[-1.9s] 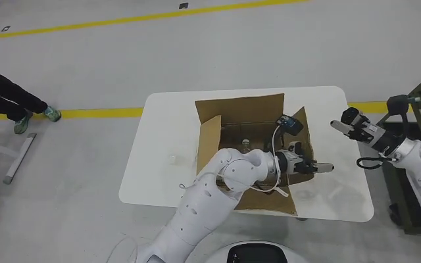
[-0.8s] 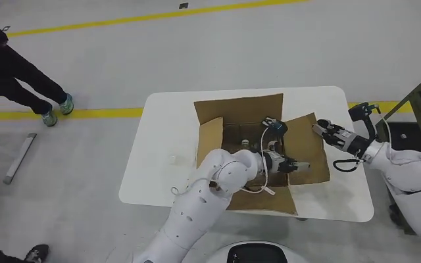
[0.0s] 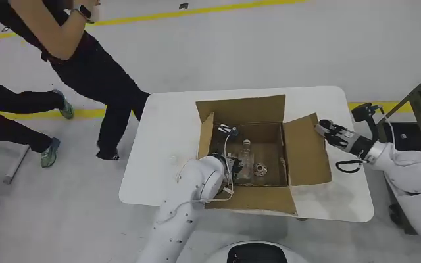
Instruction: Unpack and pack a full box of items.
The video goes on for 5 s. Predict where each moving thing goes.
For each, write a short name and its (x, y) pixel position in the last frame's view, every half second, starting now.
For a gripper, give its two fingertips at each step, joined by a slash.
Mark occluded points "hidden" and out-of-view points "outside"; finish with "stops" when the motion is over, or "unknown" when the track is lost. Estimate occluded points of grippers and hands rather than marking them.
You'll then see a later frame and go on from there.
robot's left gripper: (213, 148)/(248, 166) (179, 147)/(217, 157) (172, 153)/(209, 160) (172, 156)/(208, 160) (176, 147)/(214, 153) (188, 137)/(228, 148) (211, 129)/(252, 150) (218, 129)/(259, 151) (227, 133)/(265, 157) (238, 149)/(276, 163) (238, 149)/(276, 163)
robot's right gripper: (314, 126)/(314, 125) (314, 126)/(314, 126) (311, 132)/(311, 132) (309, 133)/(309, 133) (315, 130)/(315, 130) (316, 138)/(326, 132) (328, 132)/(356, 107) (326, 125)/(332, 117) (332, 118)/(333, 118) stops

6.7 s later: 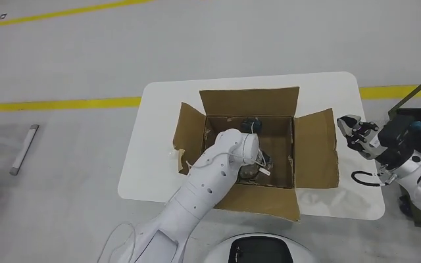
cardboard box: (253, 151) (253, 151) (253, 150) (253, 150) (253, 149) (253, 149) (258, 147) (269, 145) (274, 145) stops
clear plastic bottle: (251, 160) (251, 159) (251, 158) (252, 155) (252, 152) (251, 148) (254, 139) (242, 130) (234, 122) (241, 111) (226, 105)
white spray bottle: hidden hidden hidden hidden hidden (232, 162) (233, 160) (238, 159) stops
green-handled wrench: hidden hidden (239, 166) (239, 165) (239, 165) (239, 165) (241, 162) (251, 160) (256, 160) stops
round metal flange: (266, 165) (266, 165) (267, 165) (267, 165) (267, 164) (267, 164) (272, 160) (280, 159) (285, 160) stops
robot's left gripper: (240, 157)/(274, 163) (238, 157)/(270, 163) (241, 159)/(264, 163) (246, 159)/(262, 161) (247, 154)/(263, 157) (245, 152)/(261, 155) (246, 145)/(263, 147) (228, 133)/(245, 134) (230, 128)/(247, 128) (232, 120)/(249, 119) (219, 110)/(236, 108)
robot's right gripper: (335, 119)/(336, 119) (335, 119)/(336, 119) (335, 119)/(336, 119) (333, 131)/(356, 109) (322, 144)/(332, 128) (315, 136)/(316, 135) (322, 130)/(322, 130) (342, 127)/(342, 127) (340, 129)/(340, 129) (337, 130)/(337, 130) (343, 124)/(343, 124)

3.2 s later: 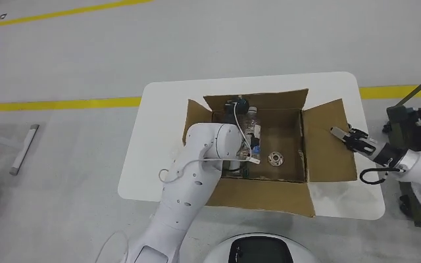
cardboard box: (264, 146) (272, 145) (272, 145) (272, 143) (275, 142) stops
clear plastic bottle: (251, 134) (236, 127) (238, 117) (239, 108) (208, 105) (168, 111) (176, 144) (186, 158) (188, 161) (191, 166) (193, 168)
white spray bottle: (236, 159) (240, 159) (239, 160) (238, 160) (242, 158) (246, 157) stops
green-handled wrench: (245, 161) (254, 160) (255, 160) (255, 160) (258, 158) stops
round metal flange: (276, 159) (284, 160) (284, 161) (284, 159) (287, 158) stops
robot's left gripper: (242, 140)/(259, 142) (222, 133)/(239, 133) (234, 120)/(251, 120) (235, 115)/(252, 115) (202, 110)/(220, 107) (161, 116)/(178, 111) (168, 156)/(183, 153) (177, 163)/(192, 160) (180, 168)/(195, 169) (178, 168)/(193, 169) (183, 172)/(198, 174)
robot's right gripper: (329, 129)/(329, 128) (343, 127)/(343, 127) (337, 130)/(337, 130) (337, 129)/(337, 129) (347, 124)/(347, 124) (349, 125)/(357, 121) (366, 117)/(387, 97) (357, 126)/(378, 96) (351, 131)/(370, 101) (356, 132)/(372, 102) (354, 133)/(369, 104)

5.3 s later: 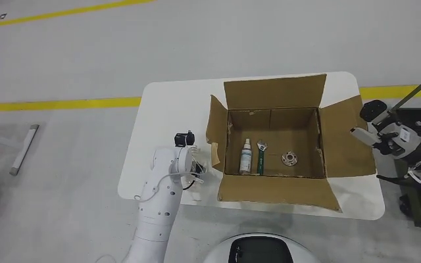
robot's left gripper: (176, 168)/(207, 171) (161, 159)/(198, 158) stops
robot's right gripper: (351, 134)/(366, 104) (313, 135)/(330, 104) (301, 137)/(322, 108) (281, 131)/(311, 115) (268, 132)/(301, 117) (264, 125)/(302, 118) (250, 131)/(288, 128) (244, 139)/(280, 136) (233, 145)/(269, 143) (229, 151)/(264, 148) (229, 150)/(263, 148)

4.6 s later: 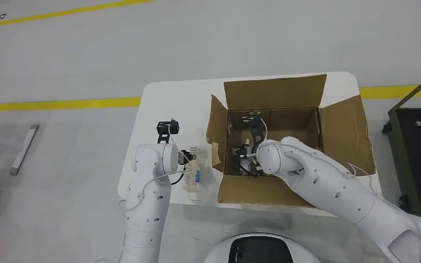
white spray bottle: (246, 157) (246, 157) (245, 158) (245, 158) (244, 157) (246, 146) (248, 132) (255, 131) (289, 114) (333, 100) (385, 90)
robot's right gripper: (228, 151)/(264, 148) (229, 150)/(261, 148) (226, 153)/(257, 151) (230, 154)/(253, 153) (234, 155)/(249, 154) (235, 145)/(246, 145) (238, 128)/(250, 127) (243, 126)/(254, 125) (282, 104)/(286, 108) (287, 108)/(290, 112) (399, 70)/(404, 75)

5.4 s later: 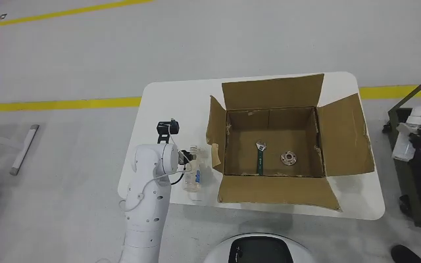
white spray bottle: (408, 133) (371, 170) (356, 175) (353, 176) (352, 177) (350, 178) (350, 178) hidden hidden hidden hidden
robot's right gripper: (398, 126)/(412, 127) (358, 163)/(371, 162) (345, 170)/(358, 170) (342, 171)/(359, 171) (344, 159)/(382, 162) (408, 89)/outside (293, 119)/(293, 119) (280, 123)/(280, 123) (263, 129)/(264, 129) (254, 137)/(254, 137) (257, 136)/(257, 136)

